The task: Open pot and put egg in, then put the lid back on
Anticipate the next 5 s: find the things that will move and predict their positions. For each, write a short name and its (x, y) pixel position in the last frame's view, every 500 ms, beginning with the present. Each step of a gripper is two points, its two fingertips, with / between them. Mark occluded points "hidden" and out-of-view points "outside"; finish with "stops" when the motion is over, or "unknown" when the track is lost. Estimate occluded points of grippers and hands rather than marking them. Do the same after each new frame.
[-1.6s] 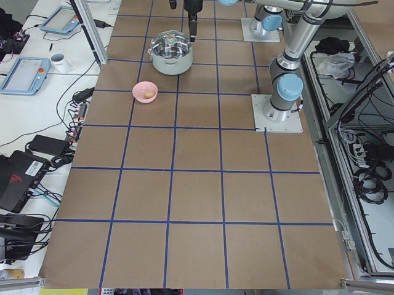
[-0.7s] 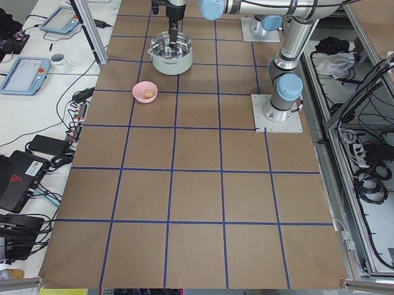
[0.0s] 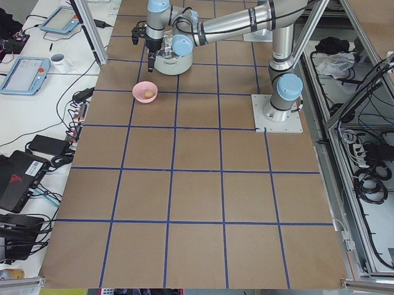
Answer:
brown egg: (149, 95) (149, 95) (149, 95) (149, 95) (149, 95) (150, 95) (150, 94) (150, 94) (150, 93) (148, 88) (150, 76)
glass pot lid: (171, 44) (171, 44) (171, 44) (171, 44) (171, 44) (171, 44) (171, 43) (172, 38) (175, 26) (177, 9) (179, 0)
robot's left gripper: (150, 76)/(151, 65) (146, 87)/(148, 76) (144, 93)/(146, 82) (145, 95)/(147, 84) (145, 96)/(147, 85) (146, 97)/(148, 86) (147, 97)/(149, 88) (147, 98)/(150, 89) (148, 97)/(149, 91) (146, 95)/(148, 90) (145, 80)/(147, 75)
robot's right gripper: (176, 6)/outside (170, 26)/(173, 17) (167, 39)/(170, 30) (168, 41)/(171, 33) (170, 42)/(172, 34) (170, 43)/(172, 35) (171, 42)/(172, 38) (172, 38)/(173, 34) (175, 20)/(176, 16) outside outside

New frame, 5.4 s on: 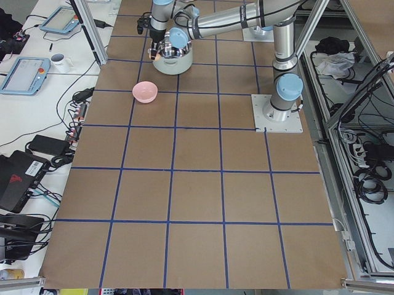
brown egg: (156, 57) (173, 41) (177, 46) (179, 50) stops
robot's left gripper: (153, 59)/(154, 54) (169, 44)/(170, 39) (177, 46)/(177, 41) (175, 44)/(176, 35) (172, 41)/(172, 29) (189, 44)/(187, 32) (195, 43)/(194, 30) stops
robot's right gripper: outside outside outside outside outside outside (180, 13)/(178, 8) (179, 25)/(176, 21) (177, 33)/(175, 29) (176, 37)/(173, 33) (176, 39)/(173, 35)

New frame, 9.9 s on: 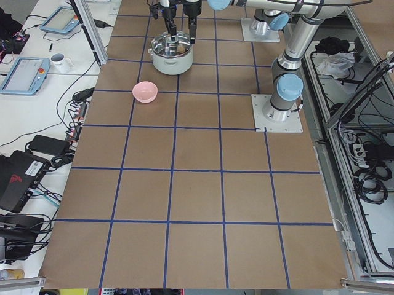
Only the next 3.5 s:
robot's right gripper: (174, 42)/(171, 38) (174, 42)/(171, 38) (173, 42)/(169, 37) (175, 40)/(170, 32) (175, 14)/(171, 6) outside outside outside

